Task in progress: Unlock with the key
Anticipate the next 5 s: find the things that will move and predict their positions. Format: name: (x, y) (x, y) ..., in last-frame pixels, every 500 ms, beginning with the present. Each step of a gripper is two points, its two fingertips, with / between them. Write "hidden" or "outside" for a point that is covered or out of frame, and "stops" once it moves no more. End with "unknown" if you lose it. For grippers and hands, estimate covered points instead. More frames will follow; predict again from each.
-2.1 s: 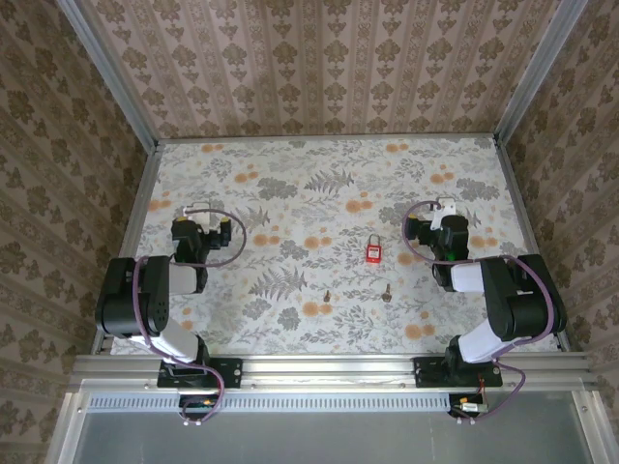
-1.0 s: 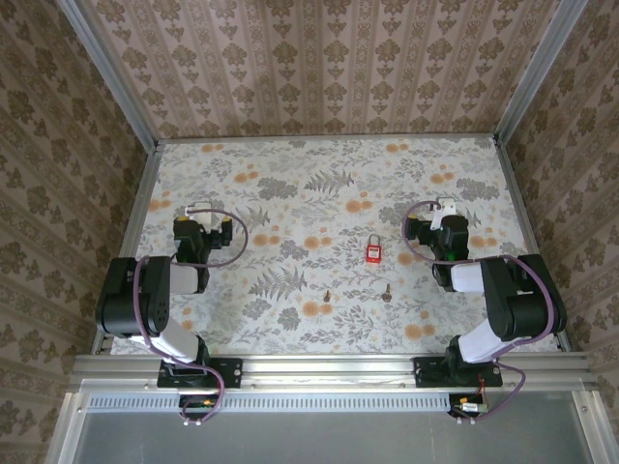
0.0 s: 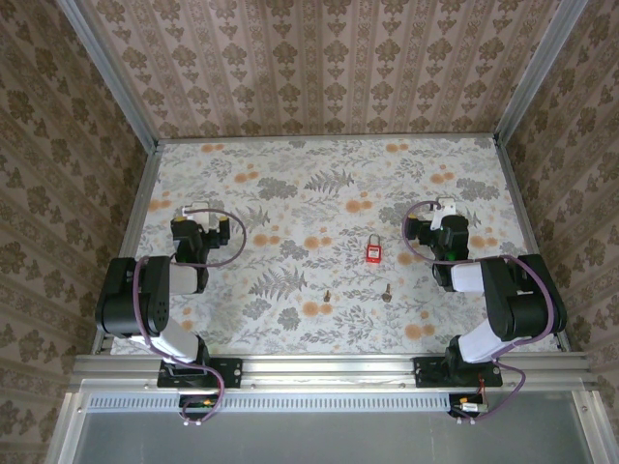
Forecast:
red padlock: (373, 250) (373, 250) (373, 250) (373, 250) (373, 250) (373, 250) (373, 250) (361, 253) (337, 260) (322, 262) (323, 257)
robot's left gripper: (186, 218)/(220, 218) (179, 200)/(214, 200) (149, 173)/(184, 162) (183, 187)/(195, 167) (256, 173)/(280, 163) (263, 195)/(288, 188) (262, 194)/(289, 188) (264, 194)/(290, 189) (260, 190)/(287, 186) stops
robot's right gripper: (412, 215)/(445, 215) (412, 207)/(447, 206) (438, 181)/(470, 200) (405, 232)/(430, 242) (361, 250)/(389, 252) (359, 249)/(383, 245) (366, 251)/(383, 249) (361, 252)/(375, 250) (316, 263)/(328, 256) (313, 266)/(328, 255) (323, 276)/(343, 262)

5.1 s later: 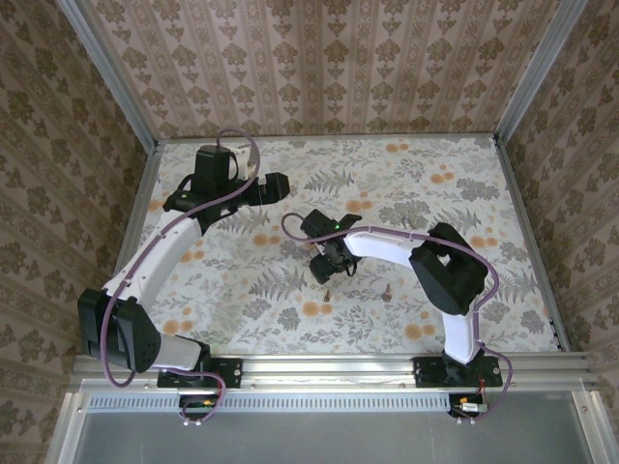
silver key with ring: (387, 294) (387, 294) hidden hidden hidden hidden hidden hidden hidden hidden (361, 232)
robot's left gripper: (259, 188)/(287, 185) (260, 189)/(287, 185) (283, 199)/(310, 199) (292, 211)/(320, 214) (292, 213)/(320, 216) (291, 213)/(319, 216) (291, 213)/(319, 217) (291, 213)/(319, 217) (290, 212)/(318, 216) (288, 208)/(317, 215) (300, 215)/(325, 236)
robot's right gripper: (324, 274)/(345, 260) (339, 262)/(362, 252) (385, 281)/(392, 281) (384, 294)/(395, 293) (381, 296)/(391, 296) (381, 299)/(386, 299) (379, 297)/(385, 297) (379, 294)/(381, 294) (379, 285)/(380, 285) (375, 266)/(376, 266) (365, 234)/(365, 234)

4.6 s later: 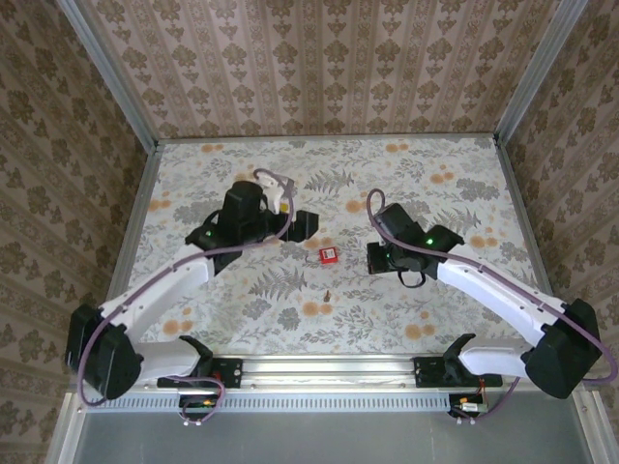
silver key with ring: hidden (361, 232) (358, 227) (355, 229) (351, 230) (348, 231) (339, 228) (331, 224) (322, 230) (324, 243) (327, 254)
robot's left gripper: (288, 207)/(316, 217) (308, 219)/(331, 241) (334, 238)/(352, 259) (340, 234)/(353, 247) (345, 237)/(355, 248) (346, 233)/(353, 239) (351, 236)/(351, 237) (336, 227)/(336, 228) (318, 232)/(318, 232) (318, 264)/(319, 265) (324, 267)/(324, 268)
robot's right gripper: (373, 259)/(374, 259) (364, 230)/(364, 230) (360, 228)/(360, 228) (356, 232)/(357, 232) (353, 232)/(354, 232) (352, 235)/(353, 235) (352, 235)/(352, 235) (361, 232)/(370, 233) (351, 248)/(366, 238) (339, 256)/(346, 246) (328, 257)/(333, 248)

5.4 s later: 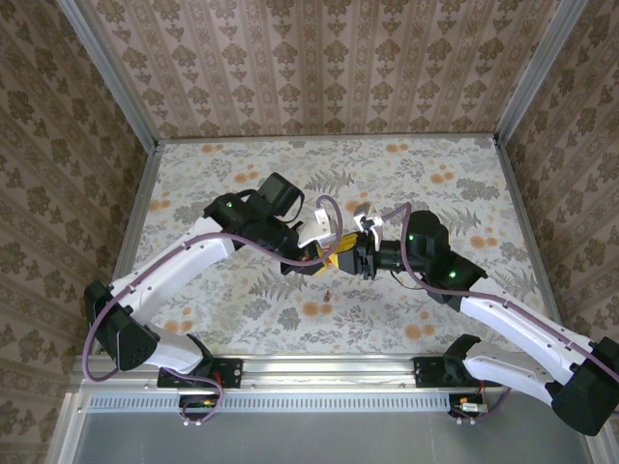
silver key with ring: (327, 254) (327, 254) (329, 254) (344, 244) (372, 236) (388, 238) (392, 240) stops
robot's left gripper: (325, 268)/(325, 268) (326, 269)/(326, 270) (325, 255)/(328, 271) (305, 232)/(321, 267) (296, 200)/(321, 228) (319, 234)/(330, 255) (328, 243)/(337, 262) (322, 252)/(330, 269) (318, 252)/(327, 271) (318, 249)/(328, 266) (320, 247)/(330, 263)
robot's right gripper: (328, 253)/(330, 248) (328, 252)/(328, 251) (330, 252)/(330, 252) (347, 236)/(347, 236) (383, 223)/(383, 223) (395, 228)/(395, 228) (400, 231)/(400, 231) stops

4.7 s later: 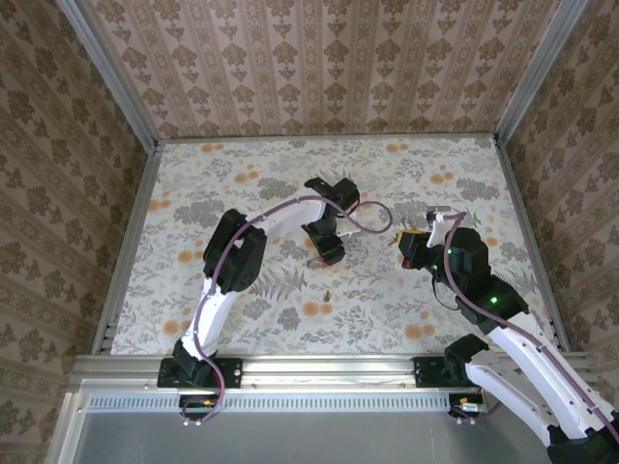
red padlock: (323, 258) (323, 258) (321, 258) (315, 259) hidden hidden hidden (335, 253) stops
silver key with ring: (394, 242) (394, 242) (394, 242) (394, 242) (389, 244) (381, 245) (373, 245) (367, 246) (364, 247) stops
robot's left gripper: (321, 245)/(330, 261) (321, 249)/(330, 264) (320, 254)/(327, 264) (317, 256)/(323, 265) (326, 247)/(332, 257) (338, 252)/(343, 264) stops
robot's right gripper: (402, 233)/(402, 233) (402, 232)/(402, 232) (402, 233)/(402, 233) (402, 233)/(403, 233) (397, 236)/(397, 236) (390, 237)/(390, 237) (383, 236)/(383, 236) (371, 240)/(371, 240) stops

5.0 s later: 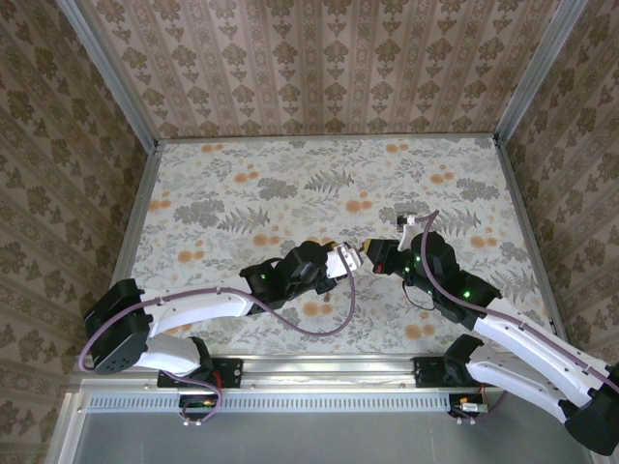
red padlock: (335, 253) (335, 253) (335, 253) (335, 252) (334, 252) (331, 250) (329, 250) (327, 251) (325, 251) stops
silver key with ring: (361, 248) (361, 248) (359, 247) (357, 246) (353, 245) (349, 243) (347, 241) (344, 240) (342, 241) stops
robot's left gripper: (340, 250)/(346, 263) (340, 251)/(346, 263) (340, 251)/(346, 263) (340, 250)/(346, 262) (338, 249)/(344, 261) (335, 250)/(342, 261) (337, 251)/(343, 262) (334, 249)/(341, 260) (332, 251)/(340, 262) (329, 247)/(336, 257) (327, 253)/(335, 264)
robot's right gripper: (367, 242)/(367, 242) (367, 241)/(368, 241) (365, 239)/(366, 239) (363, 241)/(364, 241) (359, 239)/(359, 239) (356, 238)/(356, 238) (353, 233)/(353, 233) (351, 233)/(351, 233) (348, 234)/(348, 234) (344, 233)/(345, 233) (340, 235)/(340, 235)

